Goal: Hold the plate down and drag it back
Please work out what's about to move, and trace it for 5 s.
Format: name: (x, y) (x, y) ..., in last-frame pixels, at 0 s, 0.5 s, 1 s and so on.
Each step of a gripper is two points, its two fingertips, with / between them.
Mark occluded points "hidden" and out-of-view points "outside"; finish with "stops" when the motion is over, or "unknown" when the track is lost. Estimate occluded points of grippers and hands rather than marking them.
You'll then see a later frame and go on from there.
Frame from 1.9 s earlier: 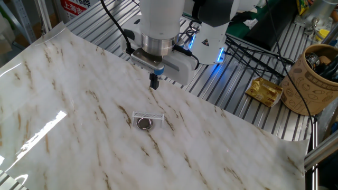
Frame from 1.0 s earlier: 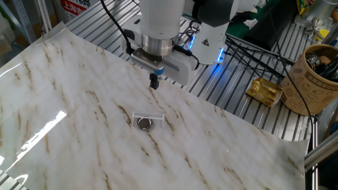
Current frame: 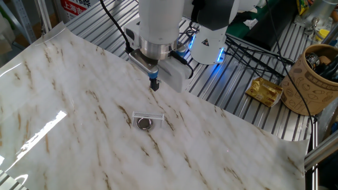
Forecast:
gripper: (154, 88)/(154, 88) (153, 92)/(153, 92) (150, 100)/(150, 100) (148, 103)/(148, 103) (148, 103)/(148, 103) (149, 102)/(149, 102) (148, 102)/(148, 102) (147, 105)/(147, 105) (145, 116)/(145, 116) (146, 123)/(146, 123) (147, 128)/(147, 128)

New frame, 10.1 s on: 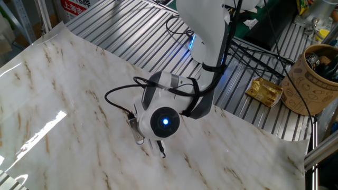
gripper: (143, 126)/(143, 126) (143, 126)/(143, 126) (143, 126)/(143, 126) (143, 128)/(143, 128) (145, 129)/(145, 129) (145, 127)/(145, 127) (145, 128)/(145, 128) (145, 129)/(145, 129) (145, 129)/(145, 129) (148, 134)/(148, 134) (148, 133)/(148, 133)

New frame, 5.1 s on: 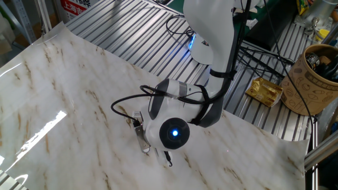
gripper: (148, 133)/(148, 133) (148, 130)/(148, 130) (148, 130)/(148, 130) (146, 132)/(146, 132) (147, 134)/(147, 134) (148, 137)/(148, 137) stops

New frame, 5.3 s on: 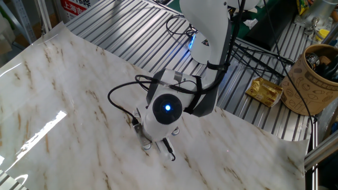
gripper: (150, 139)/(150, 139) (150, 142)/(150, 142) (152, 145)/(152, 145) (155, 151)/(155, 151) (159, 155)/(159, 155) (159, 152)/(159, 152) (155, 139)/(155, 139) (149, 132)/(149, 132) (149, 134)/(149, 134) (148, 135)/(148, 135) (147, 141)/(147, 141)

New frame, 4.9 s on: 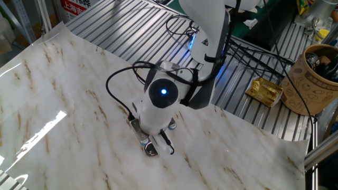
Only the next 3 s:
gripper: (147, 140)/(147, 140) (148, 143)/(148, 143) (149, 142)/(149, 142) (149, 136)/(149, 136) (149, 138)/(149, 138) (149, 143)/(149, 143) (153, 149)/(153, 149)

